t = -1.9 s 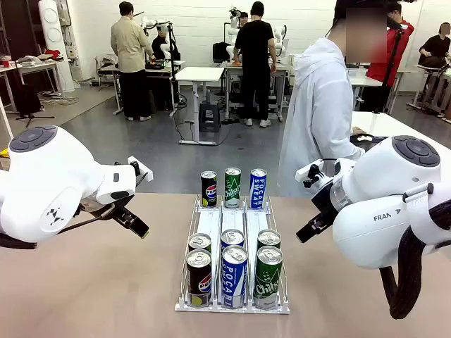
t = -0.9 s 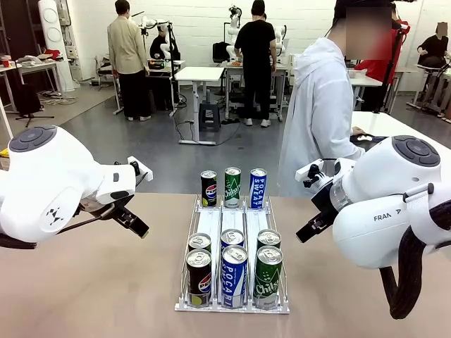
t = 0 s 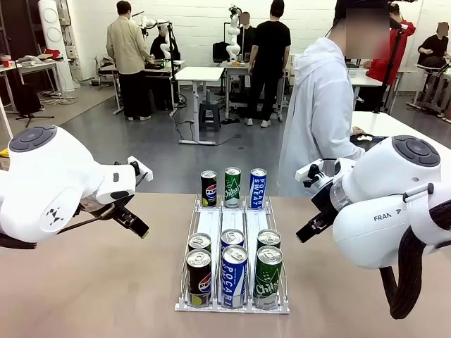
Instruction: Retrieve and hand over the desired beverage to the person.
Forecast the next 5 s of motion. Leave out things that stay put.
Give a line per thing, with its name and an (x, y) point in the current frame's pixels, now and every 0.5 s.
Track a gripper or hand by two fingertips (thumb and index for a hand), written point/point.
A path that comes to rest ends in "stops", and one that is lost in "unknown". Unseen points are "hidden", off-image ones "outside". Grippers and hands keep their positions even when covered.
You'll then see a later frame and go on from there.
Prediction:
black serving tray: (390, 151) hidden (390, 151) (390, 151) (389, 149) (381, 142) (367, 144) (337, 141) (293, 138) (244, 136) (234, 134)
hand on the left: outside outside (406, 164)/(403, 170) (406, 163)/(404, 169) (405, 158)/(403, 164) (390, 149)/(391, 156) (360, 148)/(360, 154) (302, 139)/(302, 145) (250, 129)/(247, 135) (206, 124)/(203, 130) (192, 120)/(191, 128)
hand on the right: (364, 132)/(357, 134) outside (364, 132)/(357, 134) (363, 131)/(357, 134) (364, 129)/(357, 132) (362, 123)/(356, 127) (371, 126)/(364, 131) (369, 130)/(363, 135) (340, 135)/(333, 140) (293, 135)/(289, 142) (287, 131)/(284, 138)
robot's left gripper: (145, 235)/(123, 219) (141, 219)/(119, 201) (130, 140)/(103, 117) (129, 131)/(102, 108) (117, 129)/(101, 116) (15, 106)/(9, 107) outside outside stops
robot's right gripper: (325, 223)/(301, 238) (329, 204)/(305, 220) (382, 134)/(350, 156) (390, 124)/(357, 147) (411, 134)/(387, 150) outside outside stops

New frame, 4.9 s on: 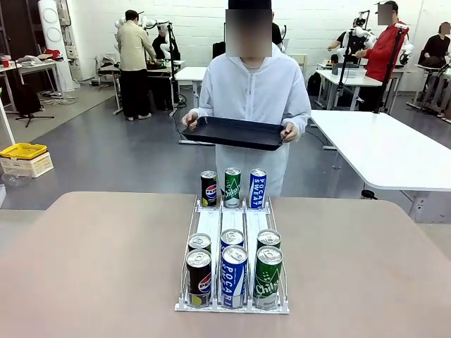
black serving tray: (235, 133) (233, 136) (231, 138) (223, 142) (223, 142) (230, 139) (235, 138) stops
blue Pocari Sweat can: (257, 189) (257, 189) (257, 189) (257, 189) (257, 189) (257, 189) (257, 189) (257, 189) (257, 189) (257, 183) (262, 144)
hand on the left: (195, 119)/(192, 127) (184, 122)/(184, 131) (173, 125)/(176, 134) (163, 130)/(167, 140) (163, 131)/(167, 140) (174, 126)/(175, 136) (183, 127)/(183, 135) (185, 129)/(185, 136) stops
hand on the right: (287, 131)/(283, 137) (290, 131)/(285, 138) (292, 130)/(287, 139) (284, 132)/(279, 142) (283, 132)/(278, 142) (287, 130)/(282, 139) (289, 130)/(284, 139) (273, 145)/(280, 154) (252, 165)/(271, 173) (249, 164)/(268, 170) (253, 122)/(274, 126)

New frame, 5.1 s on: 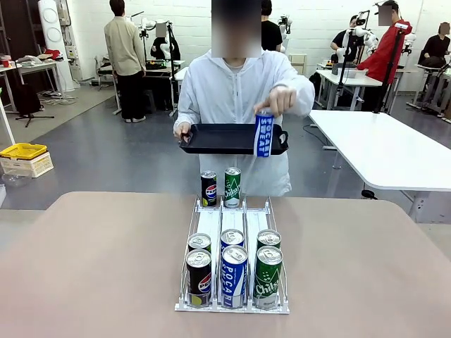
blue Pocari Sweat can: (264, 134) (262, 136) (260, 138) (259, 173) (257, 187) stops
hand on the right: (254, 111)/(276, 115) (252, 113)/(274, 118) (251, 114)/(272, 120) (250, 151)/(270, 158) (249, 168)/(269, 175) (277, 142)/(281, 150) (280, 136)/(278, 145) (279, 135)/(277, 145) (283, 134)/(280, 144) (288, 132)/(284, 142) (290, 130)/(286, 139)
robot's left gripper: outside outside outside outside outside outside (70, 136)/(57, 133) (210, 180)/(170, 175) (224, 203)/(182, 199) stops

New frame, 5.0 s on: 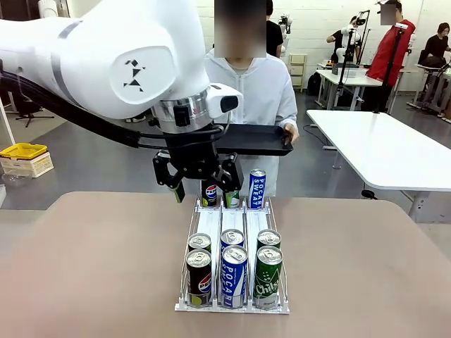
robot's left gripper: (228, 204)/(185, 200) (253, 234)/(209, 229) (259, 245)/(216, 242) (262, 257)/(219, 252) (259, 254)/(218, 248) (256, 255)/(214, 250) (253, 256)/(211, 252) (252, 260)/(210, 256) (248, 260)/(218, 258) stops

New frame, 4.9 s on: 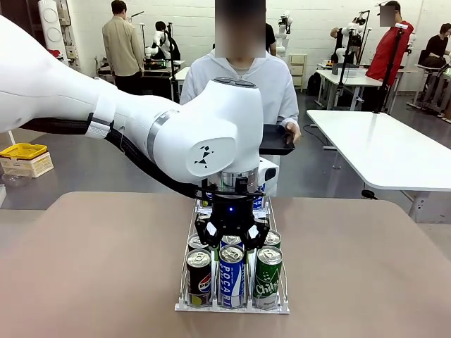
black serving tray: (239, 139) (238, 139) (238, 138) (236, 146) (234, 157) (231, 166) (229, 173) (227, 179) (228, 177) stops
blue Pocari Sweat can: (232, 276) (233, 237) (230, 181) (228, 161) (227, 153) (226, 150) (226, 150) (226, 150) (226, 150) (225, 149) (222, 144)
blue Pocari Sweat can: (232, 258) (232, 271) (233, 277) stops
hand on the left: outside (187, 127)/(187, 136) (185, 126)/(187, 135) (176, 133)/(179, 144) (165, 141)/(169, 156) (158, 149)/(163, 165) (153, 157)/(158, 173) (149, 162)/(154, 179) (152, 159)/(156, 177) (154, 155)/(159, 174) (155, 156)/(160, 174)
hand on the right: (292, 128)/(288, 139) (292, 128)/(289, 138) (293, 127)/(289, 137) (298, 134)/(294, 147) (305, 142)/(300, 160) (307, 149)/(301, 169) (305, 154)/(299, 175) (305, 158)/(298, 180) (308, 156)/(301, 178) (312, 153)/(305, 177) (313, 155)/(306, 179)
robot's left gripper: (246, 260)/(220, 258) (251, 233)/(223, 229) (248, 154)/(215, 151) (240, 122)/(207, 120) (243, 123)/(211, 122) (244, 124)/(211, 122) (244, 124)/(211, 122) (244, 124)/(211, 122) (244, 124)/(211, 122) (244, 124)/(211, 122) (233, 117)/(205, 116)

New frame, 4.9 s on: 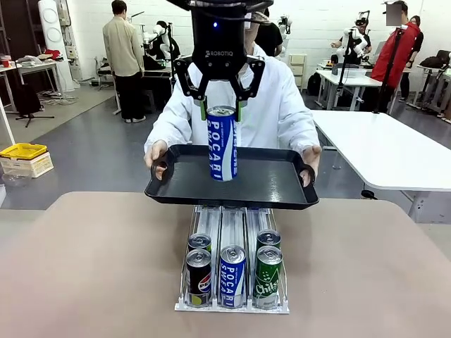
black serving tray: (232, 177) (232, 176) (231, 174) (231, 173) (232, 172) (233, 171) (233, 170) (233, 175) (233, 175) (234, 169) (236, 162)
blue Pocari Sweat can: (222, 144) (220, 143) (218, 143) (216, 143) (224, 145) (232, 146) (240, 148) (242, 156) (242, 157) (243, 151) (244, 144)
hand on the left: (155, 156)/(160, 175) (156, 155)/(160, 174) (156, 154)/(160, 173) (157, 154)/(161, 172) (158, 153)/(161, 171) (160, 153)/(162, 169) (161, 152)/(163, 168) (161, 157)/(163, 175) (161, 157)/(163, 175) (163, 152)/(166, 169) (166, 146)/(169, 161)
hand on the right: (313, 155)/(306, 180) (313, 153)/(305, 178) (312, 152)/(305, 177) (312, 151)/(304, 175) (313, 149)/(305, 174) (313, 148)/(305, 173) (314, 146)/(306, 172) (312, 152)/(305, 176) (312, 152)/(304, 177) (311, 148)/(303, 171) (311, 142)/(303, 165)
robot's left gripper: (237, 120)/(208, 119) (226, 119)/(203, 118) (228, 124)/(205, 124) (228, 125)/(205, 125) (233, 127)/(211, 127) (244, 129)/(223, 130) (251, 130)/(230, 130) (257, 137)/(227, 137) (260, 135)/(226, 134) (260, 135)/(225, 134) (263, 126)/(227, 125)

